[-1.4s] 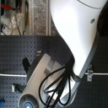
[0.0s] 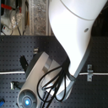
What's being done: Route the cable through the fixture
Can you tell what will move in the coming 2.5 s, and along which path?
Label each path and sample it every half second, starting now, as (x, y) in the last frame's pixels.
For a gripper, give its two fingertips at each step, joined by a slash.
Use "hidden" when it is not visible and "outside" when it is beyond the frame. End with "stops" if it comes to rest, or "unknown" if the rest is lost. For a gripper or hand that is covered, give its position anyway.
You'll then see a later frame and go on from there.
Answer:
white cable: (54, 73) (54, 72) (54, 70) (54, 70) stops
robot's right gripper: (41, 77)/(41, 76) (37, 74)/(37, 74) (34, 74)/(35, 73) (32, 75)/(32, 74) (30, 75)/(30, 74) (30, 74)/(30, 73)

